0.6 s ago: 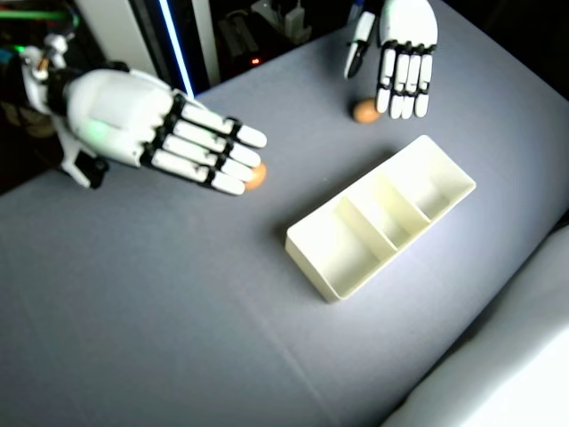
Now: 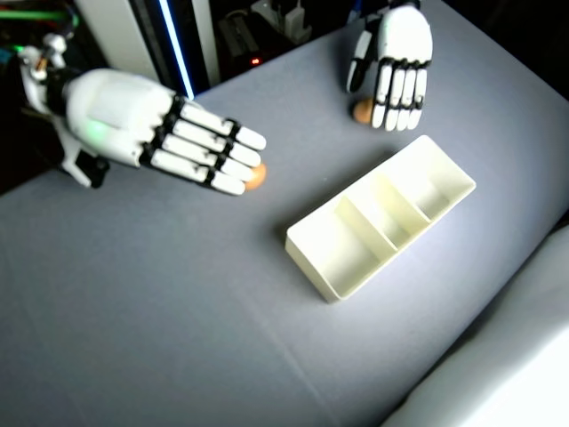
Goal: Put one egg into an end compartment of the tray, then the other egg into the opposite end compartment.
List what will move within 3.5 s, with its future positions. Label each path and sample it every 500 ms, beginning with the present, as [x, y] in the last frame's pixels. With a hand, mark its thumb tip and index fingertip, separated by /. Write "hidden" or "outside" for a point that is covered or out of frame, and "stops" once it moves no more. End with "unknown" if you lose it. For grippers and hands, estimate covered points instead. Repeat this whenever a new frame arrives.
brown egg: [366, 111] [391, 111] [415, 110] [420, 181] [426, 193] [434, 190] stops
left robot hand: [203, 109]/[265, 144] [204, 110]/[264, 144] [206, 110]/[263, 144] [211, 110]/[268, 142] [221, 130]/[271, 156] [232, 157]/[274, 174] [264, 176]/[306, 192] [309, 190]/[358, 209]
right robot hand: [350, 91]/[376, 126] [377, 97]/[401, 129] [405, 104]/[426, 133] [415, 151]/[454, 187] [413, 132]/[451, 162] [408, 98]/[440, 118] [395, 78]/[425, 97] [375, 69]/[406, 94]

